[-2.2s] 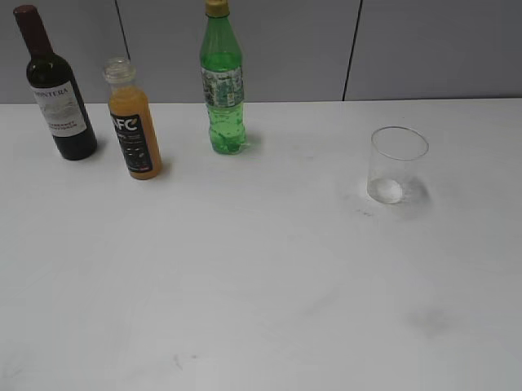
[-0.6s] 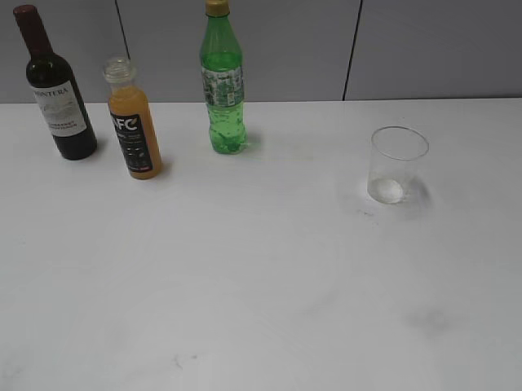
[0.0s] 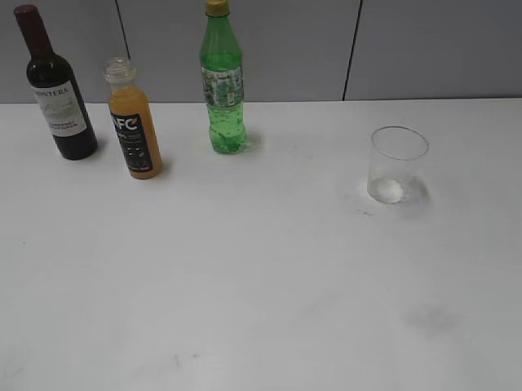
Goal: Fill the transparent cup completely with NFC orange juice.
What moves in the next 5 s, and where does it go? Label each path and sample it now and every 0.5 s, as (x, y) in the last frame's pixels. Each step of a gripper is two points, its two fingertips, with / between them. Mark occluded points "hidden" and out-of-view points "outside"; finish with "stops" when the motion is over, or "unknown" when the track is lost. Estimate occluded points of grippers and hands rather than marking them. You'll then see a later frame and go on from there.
robot's right gripper: outside outside outside outside (479, 190)/outside (448, 228)/(498, 213) (418, 204)/(467, 190) (396, 187)/(438, 175) (383, 182)/(423, 170) (373, 179)/(410, 166) (363, 173)/(398, 160)

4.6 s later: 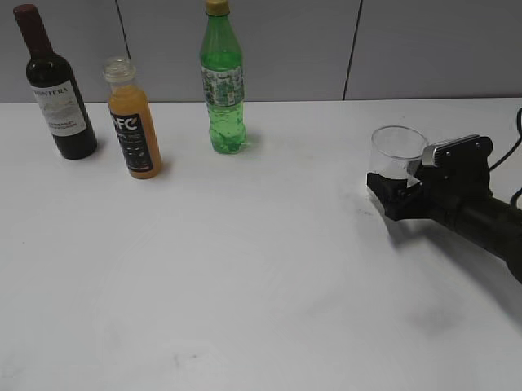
transparent cup: (395, 165) (395, 163) (393, 163) (391, 162) (387, 152) (376, 141) (339, 183) (286, 198) (248, 213) (238, 224) (239, 222)
robot's right gripper: (371, 179)/(408, 166) (361, 172)/(395, 159) (358, 171)/(389, 157) (357, 171)/(386, 158) (354, 170)/(380, 156) (343, 152)/(366, 128) (303, 205)/(314, 174) (238, 225)/(249, 195) (212, 234)/(224, 204) (209, 255)/(217, 220) (223, 253)/(232, 216)

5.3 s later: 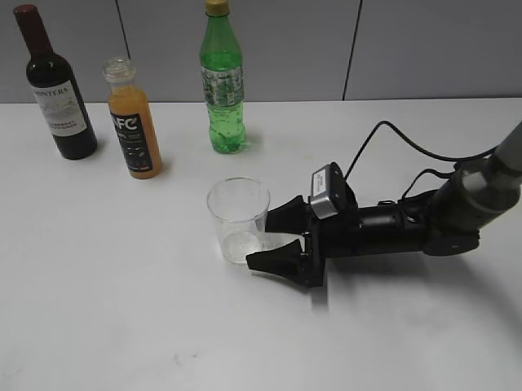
robot's right gripper: (250, 262)/(257, 227) (301, 193)/(315, 164) (349, 103)/(380, 91) (435, 67)/(478, 67) (456, 89)/(502, 90) (493, 39)/outside outside outside outside outside outside

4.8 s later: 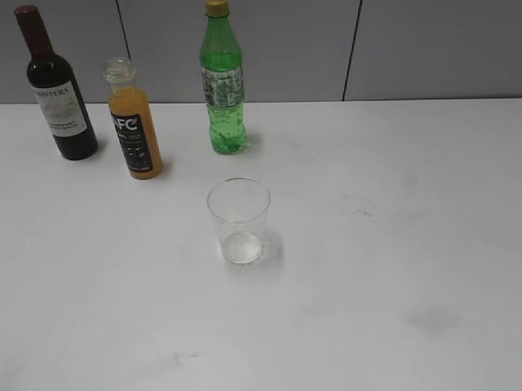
robot's left gripper: outside outside outside outside outside outside outside outside outside outside outside/(15, 137)

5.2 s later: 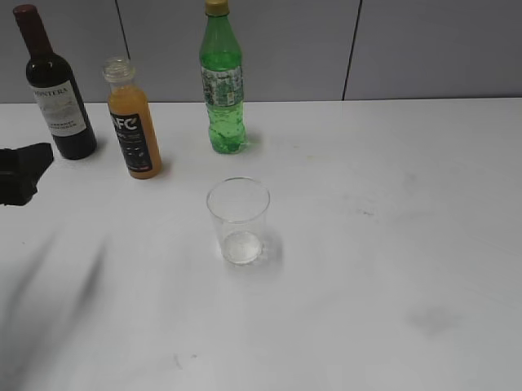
NFC orange juice bottle: (133, 121) (133, 121) (133, 121) (133, 121) (136, 121) (138, 121) (140, 121) (140, 121) (130, 135) (125, 150) (124, 157)
robot's left gripper: outside/(42, 148) (43, 142)/(81, 156) (81, 141)/(111, 157) (97, 138)/(125, 157) (117, 131)/(143, 150) (149, 123)/(173, 142) (158, 128)/(180, 145) (155, 128)/(175, 142) (140, 141)/(162, 158) (119, 159)/(147, 180) (109, 165)/(137, 191)

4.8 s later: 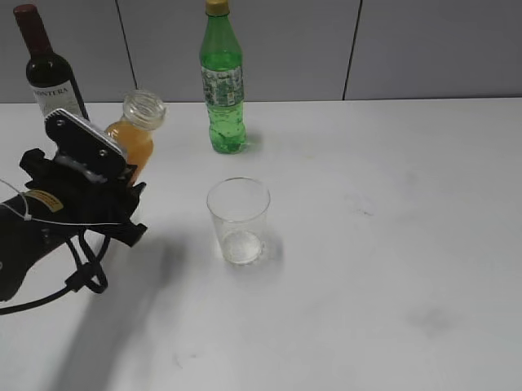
NFC orange juice bottle: (122, 158) (128, 156) (135, 154) (143, 154) (148, 154) (145, 153) (142, 155) (140, 157) (138, 156) stops
robot's left gripper: (110, 161)/(139, 186) (102, 165)/(124, 196) (114, 145)/(136, 177) (129, 140)/(146, 174) (132, 141)/(146, 175) (127, 131)/(138, 166) (124, 131)/(132, 165) (122, 126)/(127, 161) (121, 124)/(125, 158) (116, 120)/(119, 155) (116, 120)/(118, 154)

